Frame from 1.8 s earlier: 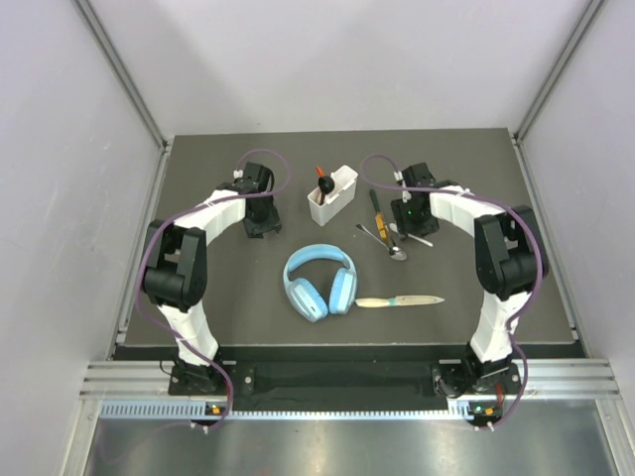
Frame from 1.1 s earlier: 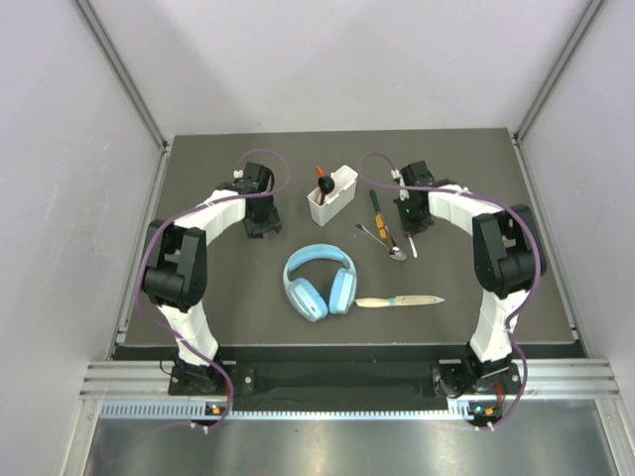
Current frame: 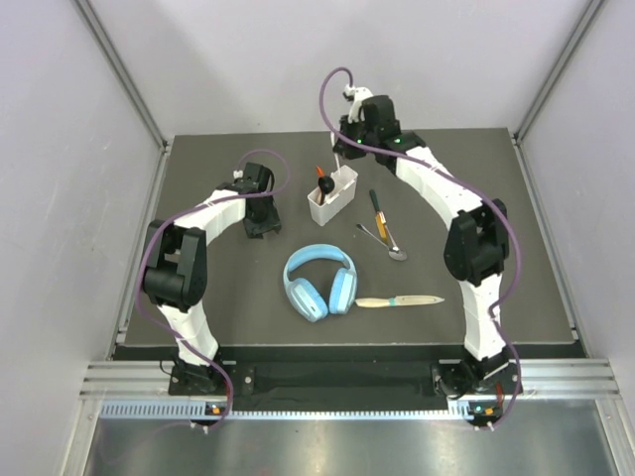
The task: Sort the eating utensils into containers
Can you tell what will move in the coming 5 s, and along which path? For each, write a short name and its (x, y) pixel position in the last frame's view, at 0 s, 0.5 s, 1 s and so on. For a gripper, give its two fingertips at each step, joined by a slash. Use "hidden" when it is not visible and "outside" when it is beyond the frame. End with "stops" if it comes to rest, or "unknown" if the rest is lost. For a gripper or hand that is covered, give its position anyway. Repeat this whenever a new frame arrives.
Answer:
white plastic spoon: (335, 156) (332, 174) (331, 179) (330, 180) (330, 179) (331, 178) (331, 178) (331, 179) (331, 180) (331, 181) (335, 187)
robot's left gripper: (262, 235)/(276, 231) (261, 236)/(275, 231) (260, 236)/(274, 231) (260, 236)/(274, 231) (261, 236)/(275, 231) (261, 222)/(276, 218) (261, 223)/(276, 218) (261, 226)/(275, 222) stops
robot's right gripper: (334, 150)/(334, 150) (330, 169)/(330, 169) (328, 176)/(329, 176) (325, 176)/(332, 174) (328, 165)/(336, 163) (331, 144)/(347, 142) (329, 148)/(344, 146) (326, 158)/(341, 156) (324, 161)/(333, 160) (323, 159)/(326, 159) (327, 172)/(327, 172)

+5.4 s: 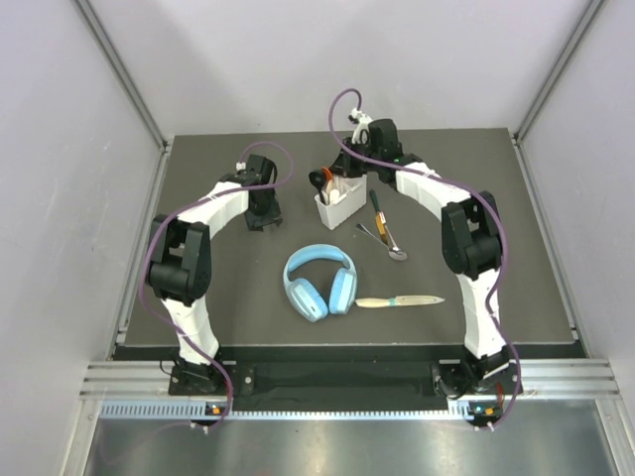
robot's left gripper: (262, 228)/(276, 224) (263, 228)/(277, 224) (269, 232)/(284, 228) (274, 232)/(289, 228) (284, 233)/(299, 230) (287, 233)/(302, 229) (286, 230)/(301, 226) (284, 230)/(299, 227) (275, 238)/(290, 235) (272, 240)/(287, 237) (277, 231)/(293, 225)
robot's right gripper: (328, 172)/(329, 172) (324, 168)/(333, 167) (367, 162)/(379, 164) (377, 179)/(389, 182) (370, 191)/(383, 193) (358, 204)/(370, 205) (343, 223)/(355, 223) (332, 222)/(344, 223) (321, 217)/(333, 218) (319, 216)/(331, 217) (359, 209)/(380, 211)

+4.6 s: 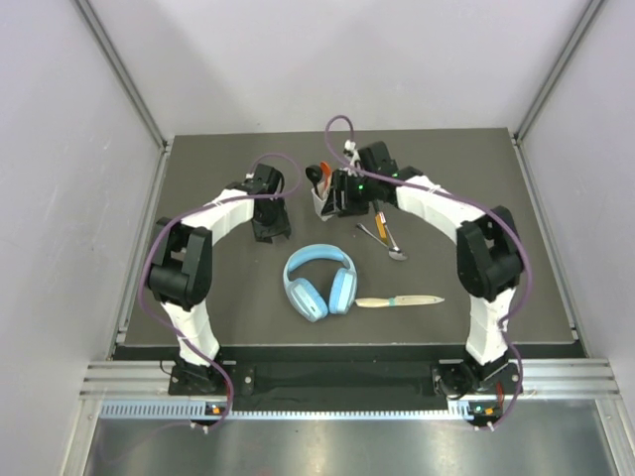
cream knife with teal band: (400, 301) (400, 301) (400, 301) (400, 301) (400, 301) (400, 301) (398, 301) (398, 301) (392, 304) (393, 305) (411, 291)
robot's left gripper: (271, 240)/(287, 236) (278, 229)/(293, 223) (269, 240)/(282, 233) (270, 258)/(284, 252) (268, 259)/(281, 253) (266, 259)/(280, 253) (265, 259)/(279, 253) (264, 258)/(278, 253) (263, 264)/(277, 259) stops
robot's right gripper: (323, 214)/(338, 215) (373, 228)/(396, 228) (415, 268)/(437, 278) (403, 281)/(418, 304) (390, 290)/(402, 310) (390, 295)/(397, 308) (392, 303)/(392, 303) (392, 297)/(399, 305) (385, 305)/(391, 311) (382, 311)/(383, 312) (414, 293)/(415, 294)

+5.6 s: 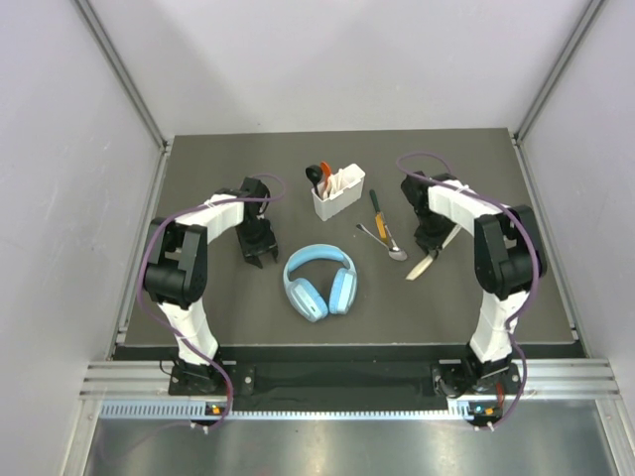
cream knife with teal band: (435, 252) (434, 229) (434, 206) (406, 166) (378, 131) (361, 140) (354, 142) (351, 157) (355, 162) (366, 156) (397, 206)
slim silver spoon: (388, 232) (388, 232) (388, 232) (388, 232) (388, 232) (388, 232) (388, 232) (388, 232) (388, 232) (389, 232) (411, 236)
robot's left gripper: (261, 265)/(275, 260) (261, 256)/(274, 252) (260, 251)/(274, 247) (257, 249)/(271, 244) stops
robot's right gripper: (433, 255)/(435, 256) (438, 233)/(440, 233) (434, 208)/(436, 208) (399, 149)/(401, 149) (377, 136)/(379, 136) (360, 136)/(362, 135) (353, 143)/(354, 142) (350, 156)/(351, 156) (350, 160)/(358, 158) (362, 141)/(366, 141) (360, 150)/(368, 150)

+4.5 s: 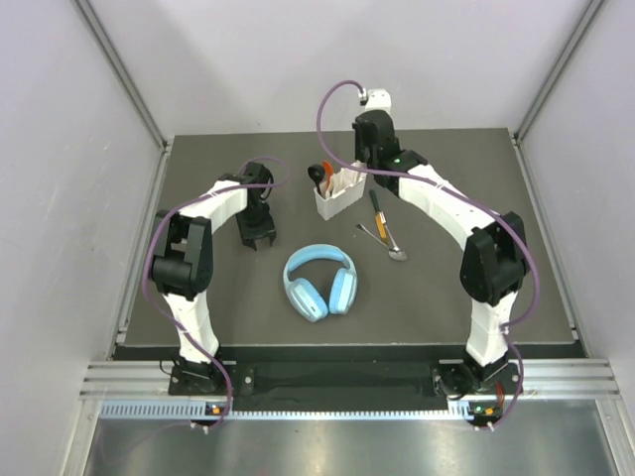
cream knife with teal band: (364, 153) (397, 206) (400, 208) (397, 207) (395, 207) (397, 207) (401, 207) (399, 202) (387, 166) (367, 132) (361, 128)
slim silver spoon: (388, 232) (410, 236) stops
robot's right gripper: (361, 143)/(366, 142) (360, 150)/(367, 149) (385, 180)/(402, 182) (383, 209)/(400, 214) (388, 221)/(404, 228) (386, 207)/(402, 216) (391, 213)/(396, 216) (394, 209)/(394, 209) (394, 169)/(394, 169) (364, 132)/(364, 132) (357, 124)/(357, 124)

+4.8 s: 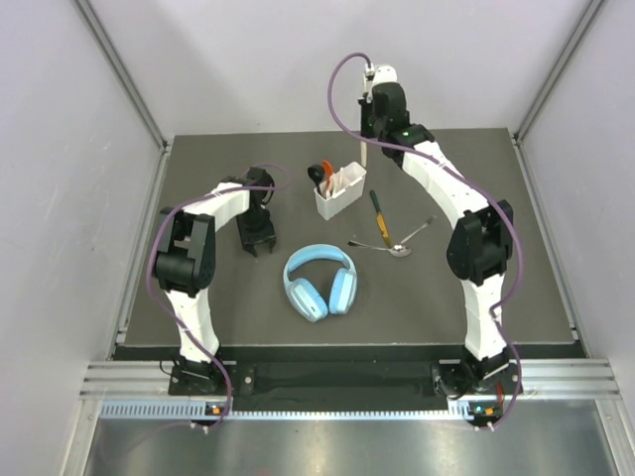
cream knife with teal band: (364, 120) (358, 138) (352, 156) (352, 162) stops
robot's right gripper: (363, 121)/(363, 121) (352, 129)/(352, 129) (350, 155)/(350, 155) (350, 155)/(353, 155) (348, 151)/(358, 150) (398, 132)/(415, 134) (398, 206)/(414, 207) (390, 253)/(402, 265) (386, 256)/(396, 270) (385, 247)/(393, 262) (383, 238)/(391, 251)

